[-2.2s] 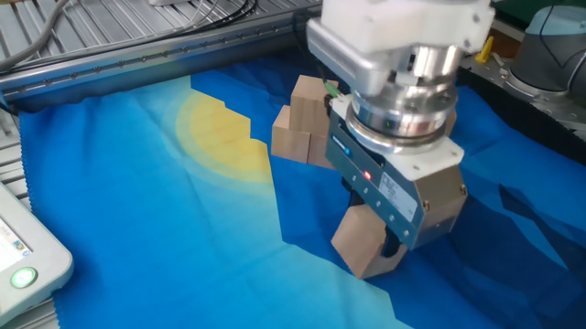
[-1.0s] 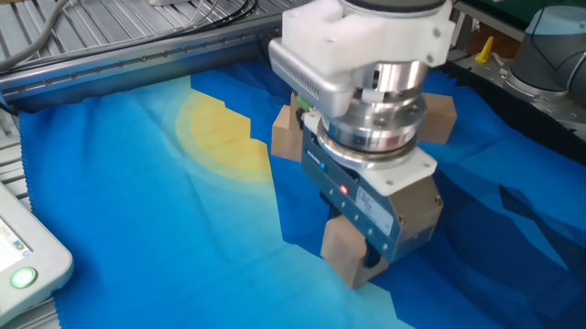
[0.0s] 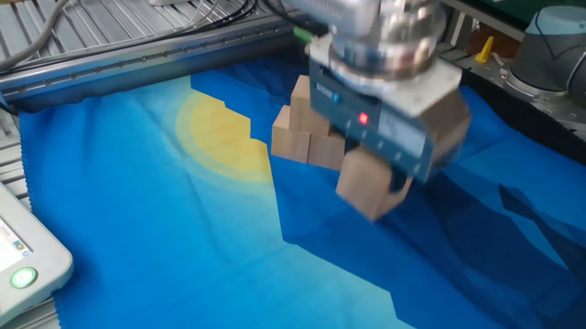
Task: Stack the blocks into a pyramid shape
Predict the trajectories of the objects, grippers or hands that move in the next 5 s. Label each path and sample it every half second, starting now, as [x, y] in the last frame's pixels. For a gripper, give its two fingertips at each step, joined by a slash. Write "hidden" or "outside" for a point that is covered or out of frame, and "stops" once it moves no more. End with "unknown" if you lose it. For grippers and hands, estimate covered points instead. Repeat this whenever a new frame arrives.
wooden cube block: [374, 182] [392, 142] [399, 106] [380, 106] [361, 107] [363, 108] [368, 115] [373, 118] [377, 116] [374, 111] [373, 112]
robot gripper: [351, 159]/[396, 191] [366, 126]/[420, 145] [372, 99]/[428, 109] [353, 100]/[408, 107] [335, 100]/[387, 105] [337, 102]/[388, 106] [340, 111]/[394, 114] [347, 112]/[400, 118] [350, 111]/[403, 117] [346, 106]/[400, 112] [346, 106]/[400, 113]

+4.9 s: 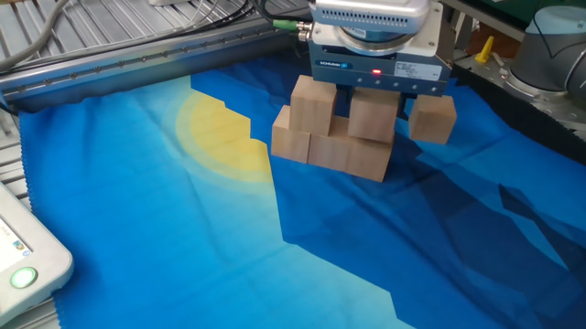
wooden cube block: [374, 111] [372, 115] [373, 122] [377, 125] [378, 126] [375, 118] [372, 114] [368, 118] stops
robot gripper: [346, 106]/[400, 112] [345, 108]/[399, 115] [346, 115]/[401, 122] [349, 119]/[405, 126] [351, 119]/[407, 127] [349, 112]/[403, 119] [345, 108]/[398, 115] [342, 112]/[394, 119] stops

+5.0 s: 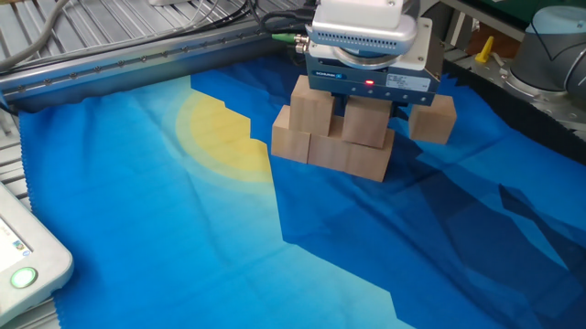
robot gripper: [342, 112]/[393, 119] [338, 114]/[390, 120] [337, 114]/[389, 121] [338, 115]/[390, 122] [338, 116]/[391, 123] [338, 117]/[390, 123] [339, 118]/[391, 123] [340, 119]/[392, 125] [340, 125]/[393, 132] [340, 130]/[393, 136] [333, 132]/[397, 140]

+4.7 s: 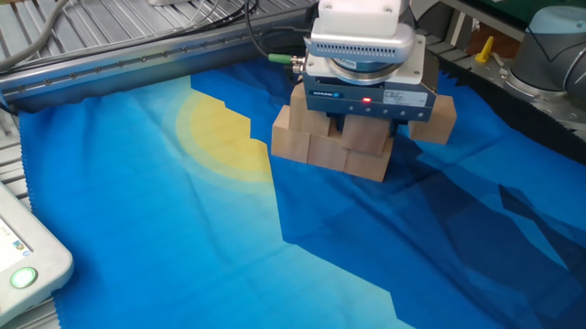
robot gripper: [340, 131]/[393, 137] [329, 133]/[400, 142] [328, 133]/[402, 143] [308, 135]/[373, 154] [316, 154]/[354, 167] [352, 173]/[370, 179] [368, 177]/[375, 179] [367, 162]/[375, 164] [365, 146]/[372, 147] [364, 137]/[372, 139] [363, 137]/[370, 139]

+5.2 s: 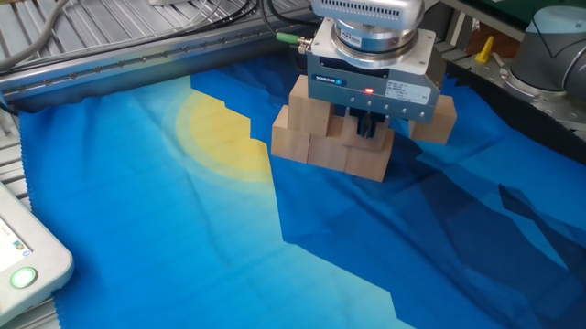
robot gripper: [362, 137]/[369, 139] [361, 137]/[368, 139] [360, 137]/[368, 139] [360, 137]/[367, 139] [359, 137]/[367, 139] [359, 136]/[367, 138] [372, 142]/[379, 143] [399, 133]/[407, 134] [409, 125]/[417, 126] [399, 120]/[407, 120] [396, 118]/[403, 119]

